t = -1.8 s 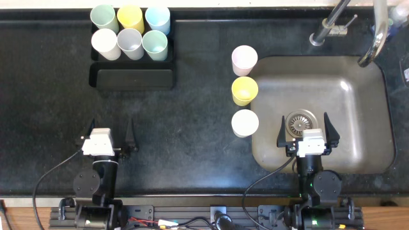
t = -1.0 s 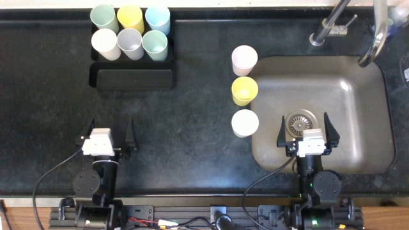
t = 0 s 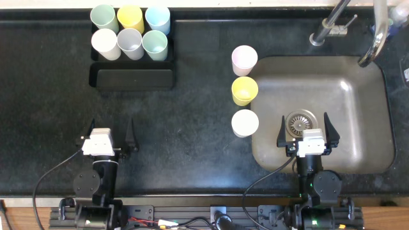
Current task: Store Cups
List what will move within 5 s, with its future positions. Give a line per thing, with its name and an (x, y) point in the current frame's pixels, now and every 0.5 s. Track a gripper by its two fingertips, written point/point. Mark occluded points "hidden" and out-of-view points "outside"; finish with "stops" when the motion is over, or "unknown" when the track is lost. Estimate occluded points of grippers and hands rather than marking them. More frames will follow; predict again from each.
pink cup: (244, 60) (244, 60) (244, 60) (244, 60) (244, 60) (244, 60) (243, 60) (240, 59) (205, 50) (135, 35) (121, 46)
robot's left gripper: (94, 119)/(129, 119) (94, 119)/(129, 119) (94, 119)/(129, 119) (123, 72)/(153, 78) (201, 44)/(235, 49) (208, 61)/(240, 63) (212, 60)/(241, 58) (211, 61)/(238, 58) (222, 57)/(222, 57) (82, 65)/(83, 64) (79, 85)/(80, 85)

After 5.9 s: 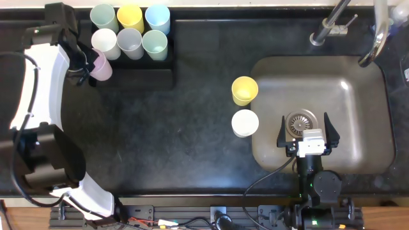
yellow cup: (245, 91) (245, 91) (245, 91) (245, 91) (245, 91) (245, 91) (245, 91) (200, 80) (155, 69) (127, 62) (123, 63)
robot's left gripper: (85, 73)/(86, 73) (89, 74)/(89, 74) (86, 81)/(94, 71) (78, 92)/(99, 68) (176, 90)/(210, 83) (205, 98)/(237, 93) (210, 98)/(240, 92) (230, 93)/(231, 93) (188, 74)/(188, 74) (117, 84)/(117, 83) (118, 78)/(118, 77)

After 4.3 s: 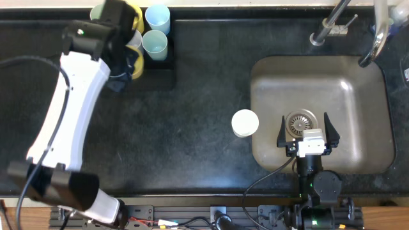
yellow cup: (128, 62) (125, 63) (122, 64) (125, 67) (126, 69) (127, 72) stops
robot's left gripper: (121, 78)/(121, 77) (113, 83)/(113, 83) (121, 79)/(121, 78) (123, 80)/(123, 80) (126, 83)/(126, 83) (124, 104)/(129, 78) (111, 97)/(116, 64) (76, 142)/(107, 121) (89, 113)/(124, 112) (98, 119)/(131, 119) (98, 119)/(131, 119)

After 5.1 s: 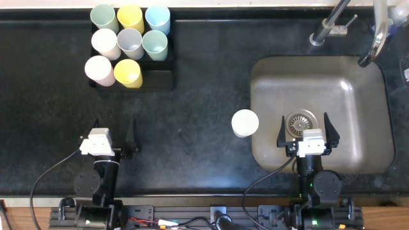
white cup: (245, 123) (245, 123) (245, 123) (245, 123) (245, 123) (245, 124) (245, 125) (246, 125) (221, 101) (177, 61) (171, 65)
robot's right gripper: (285, 117)/(322, 112) (285, 117)/(322, 112) (289, 118)/(329, 108) (253, 122)/(284, 104) (250, 116)/(278, 99) (254, 122)/(279, 103) (252, 124)/(275, 105) (256, 123)/(265, 115) (256, 99)/(256, 99) (189, 55)/(189, 55) (171, 55)/(171, 55)

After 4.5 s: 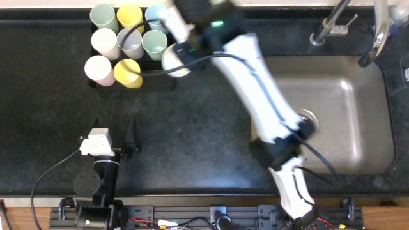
white cup: (177, 61) (171, 65) (165, 68) (158, 72) stops
robot's right gripper: (189, 55)/(189, 55) (171, 55)/(171, 55) (170, 66)/(170, 66) (170, 68)/(170, 68) (171, 73)/(171, 73) (165, 82)/(178, 65) (160, 82)/(178, 59) (164, 49)/(188, 24) outside (278, 92)/(319, 83) (286, 100)/(326, 97)

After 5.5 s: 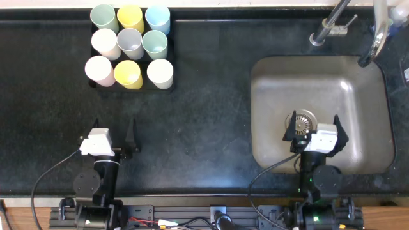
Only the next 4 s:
robot's right gripper: (295, 112)/(333, 115) (296, 113)/(334, 117) (298, 114)/(336, 117) (284, 115)/(320, 114) stops

